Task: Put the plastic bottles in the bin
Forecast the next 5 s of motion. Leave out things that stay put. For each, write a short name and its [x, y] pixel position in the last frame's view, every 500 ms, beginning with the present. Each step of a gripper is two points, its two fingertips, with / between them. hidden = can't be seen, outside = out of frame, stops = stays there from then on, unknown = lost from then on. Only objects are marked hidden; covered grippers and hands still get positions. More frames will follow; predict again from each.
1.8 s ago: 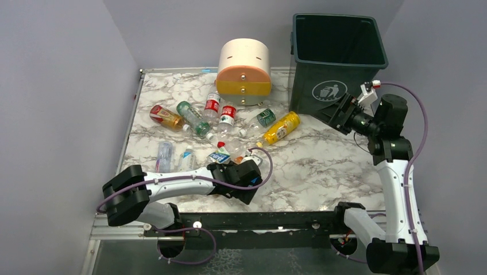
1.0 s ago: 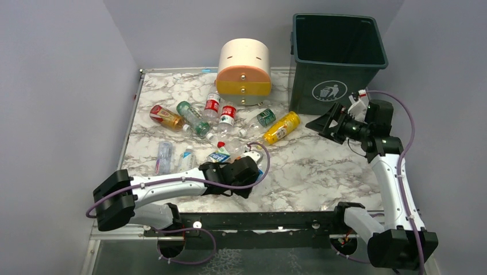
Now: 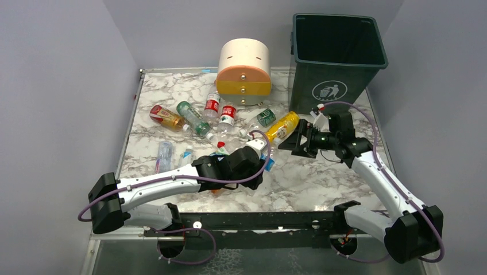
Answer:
clear bottle with blue label: [263, 169] [265, 167] [266, 166] [267, 165] [264, 160] [259, 150] [256, 114] [274, 73] [332, 36] [339, 42] [326, 62]
robot's left gripper: [252, 174]/[261, 180] [255, 172]/[265, 178] [258, 172]/[267, 177] [257, 171]/[269, 178] [254, 166]/[274, 178] [244, 158]/[265, 169] [227, 156]/[247, 166] [226, 163]/[245, 173] [228, 169]/[246, 179] stops
robot's right gripper: [279, 146]/[292, 152] [270, 149]/[283, 154] [266, 151]/[278, 156] [268, 151]/[276, 155] [267, 152]/[275, 155] [263, 137]/[272, 139] [258, 101]/[268, 103] [279, 55]/[288, 59] [350, 21]/[357, 30] [359, 20]/[366, 32] [359, 15]/[371, 31]

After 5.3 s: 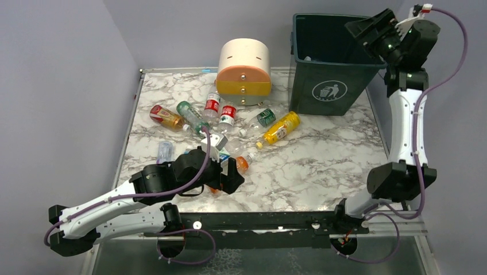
orange drink bottle: [231, 172] [231, 172] [231, 172] [231, 172] [233, 174] [234, 176] [238, 177] [243, 175] [250, 170] [256, 167] [261, 166]
robot's left gripper: [223, 170]/[243, 179] [219, 172]/[242, 180] [215, 167]/[237, 173] [215, 172]/[237, 177] [216, 175]/[237, 180] [219, 183]/[237, 188] [224, 186]/[238, 189] [233, 181]/[246, 184] [240, 178]/[251, 181] [246, 174]/[257, 178] [251, 173]/[262, 177]
robot's right gripper: [346, 25]/[357, 39] [309, 84]/[320, 92] [305, 107]/[316, 113] [303, 111]/[314, 118] [303, 113]/[314, 120] [301, 117]/[312, 124] [301, 119]/[311, 126] [300, 120]/[311, 128] [296, 125]/[306, 134] [281, 137]/[290, 145] [269, 144]/[279, 150]

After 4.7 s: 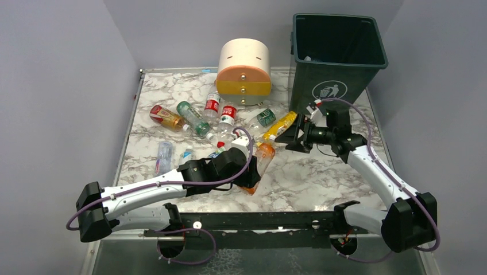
orange drink bottle: [259, 166] [263, 166] [264, 167] [266, 167] [265, 165] [260, 151] [251, 110] [284, 64] [335, 42] [330, 64] hidden
robot's left gripper: [248, 173]/[259, 177] [252, 173]/[263, 177] [254, 174]/[265, 178] [253, 172]/[269, 179] [246, 169]/[266, 177] [238, 162]/[256, 171] [235, 157]/[254, 169] [245, 148]/[265, 162] [244, 143]/[263, 155] [243, 143]/[262, 154] [239, 151]/[257, 161]
robot's right gripper: [276, 140]/[285, 147] [266, 146]/[276, 152] [263, 149]/[272, 154] [264, 149]/[272, 153] [264, 149]/[272, 153] [260, 135]/[268, 139] [248, 89]/[256, 94] [295, 39]/[301, 48] [354, 20]/[358, 31] [350, 19]/[355, 34] [350, 18]/[355, 31]

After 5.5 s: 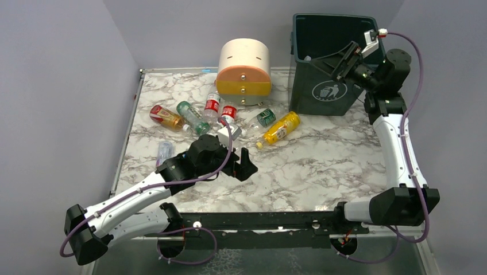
yellow bottle: [280, 129] [280, 129] [280, 129] [280, 129] [281, 129] [281, 129] [279, 131] [276, 131] [271, 144] [268, 148] [269, 151]
robot's left gripper: [240, 158]/[257, 169] [245, 160]/[262, 170] [246, 163]/[262, 172] [249, 157]/[266, 166] [262, 133]/[279, 145] [260, 134]/[274, 146] [260, 140]/[268, 146] [255, 146]/[264, 152] [250, 159]/[259, 166] [246, 162]/[255, 168] [247, 166]/[256, 173]
robot's right gripper: [312, 61]/[319, 67] [307, 78]/[315, 83] [302, 90]/[310, 94] [303, 114]/[311, 116] [302, 122]/[312, 126] [301, 125]/[310, 129] [299, 129]/[308, 134] [300, 132]/[309, 135] [298, 133]/[307, 138] [294, 132]/[302, 138] [284, 134]/[291, 141]

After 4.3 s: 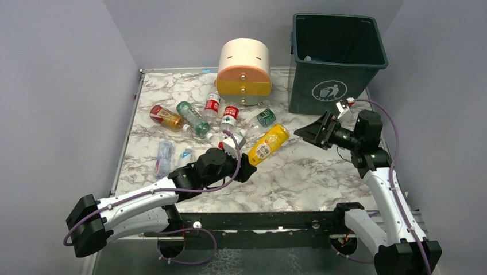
yellow bottle: [267, 146] [269, 150] [270, 153] [272, 154] [272, 155] [273, 156] [274, 155] [273, 154] [272, 153] [271, 148] [272, 140]
robot's left gripper: [247, 161]/[256, 168] [246, 164]/[255, 170] [248, 168]/[257, 175] [248, 169]/[258, 175] [249, 166]/[258, 173] [252, 165]/[261, 171] [251, 169]/[260, 175] [253, 169]/[262, 176] [254, 170]/[263, 177] [251, 164]/[268, 177] [246, 159]/[263, 173]
robot's right gripper: [296, 131]/[304, 137] [289, 134]/[296, 141] [280, 135]/[288, 142] [280, 139]/[289, 145] [279, 142]/[288, 149] stops

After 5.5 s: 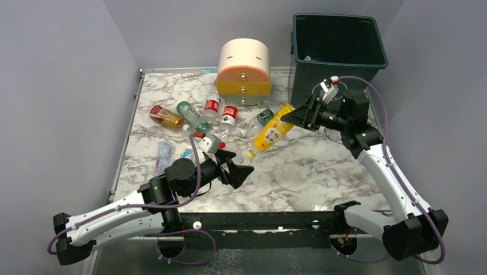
yellow bottle: [273, 131] [283, 93] [293, 55] [340, 33] [339, 43] hidden hidden hidden hidden hidden hidden
robot's left gripper: [236, 154]/[253, 167] [232, 154]/[249, 167] [233, 155]/[251, 168] [234, 156]/[252, 168] [234, 156]/[252, 168] [234, 156]/[252, 168] [231, 157]/[250, 168] [233, 160]/[253, 170] [236, 160]/[256, 170] [220, 146]/[241, 151] [212, 140]/[233, 142]
robot's right gripper: [283, 118]/[289, 121] [287, 84]/[295, 86] [306, 44]/[315, 47] [357, 23]/[362, 31] [355, 29]/[358, 40] [354, 25]/[359, 38] [313, 56]/[321, 61] [300, 115]/[308, 118] [296, 130]/[305, 134] [295, 133]/[304, 138] [295, 136]/[303, 140]

